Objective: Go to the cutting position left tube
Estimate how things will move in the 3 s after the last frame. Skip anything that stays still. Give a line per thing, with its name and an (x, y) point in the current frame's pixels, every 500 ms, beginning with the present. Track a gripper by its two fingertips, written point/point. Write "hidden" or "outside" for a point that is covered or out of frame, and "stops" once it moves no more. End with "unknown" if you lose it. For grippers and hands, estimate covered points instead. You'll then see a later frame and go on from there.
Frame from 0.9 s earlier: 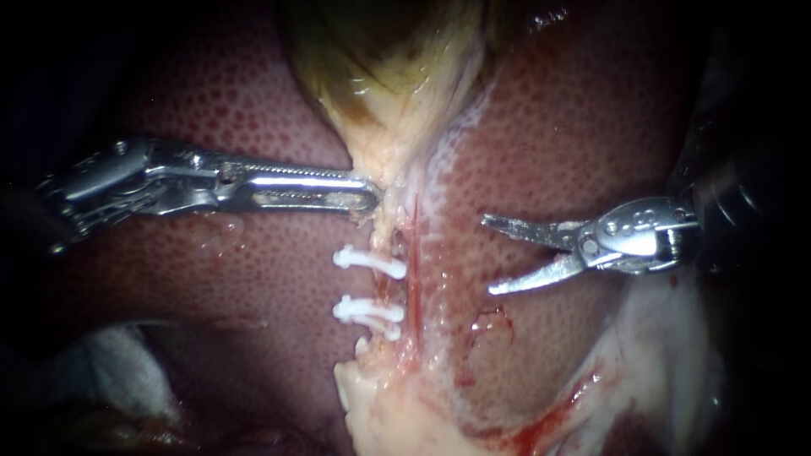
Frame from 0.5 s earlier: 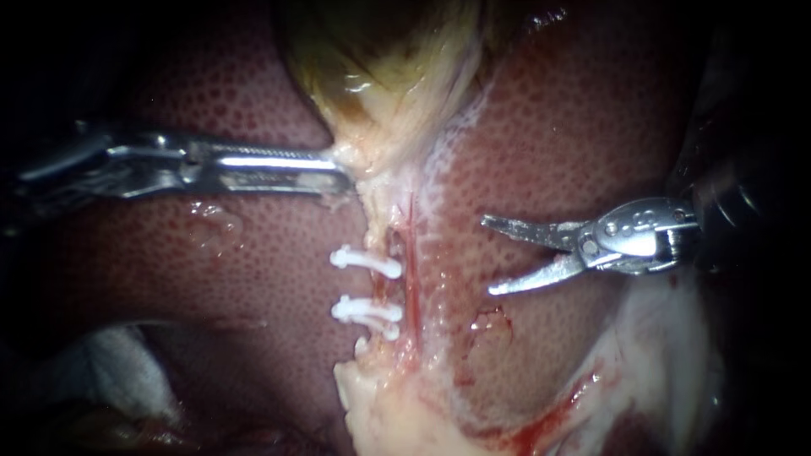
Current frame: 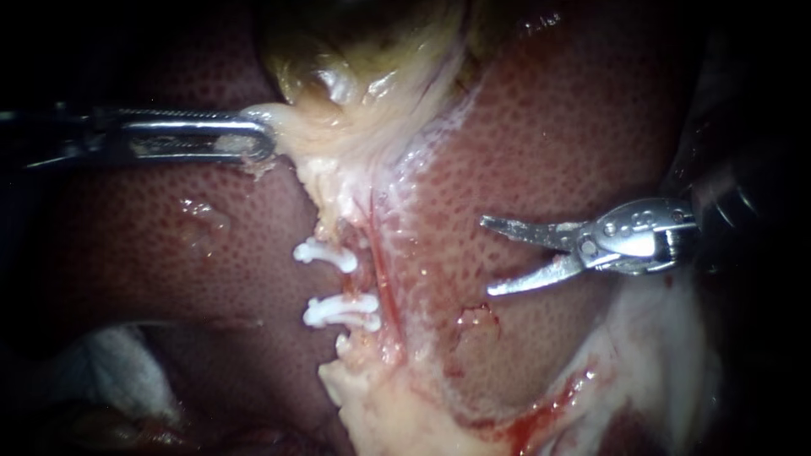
left gripper: (271, 125)/(275, 142) (267, 130)/(271, 149) (269, 134)/(273, 153) (270, 137)/(276, 156) (273, 138)/(278, 157) stops
right gripper: (480, 220)/(488, 290) (411, 251)/(412, 319) (371, 256)/(367, 318) (336, 262)/(328, 319) (320, 266)/(313, 322) (303, 270)/(298, 326) (290, 274)/(286, 329)

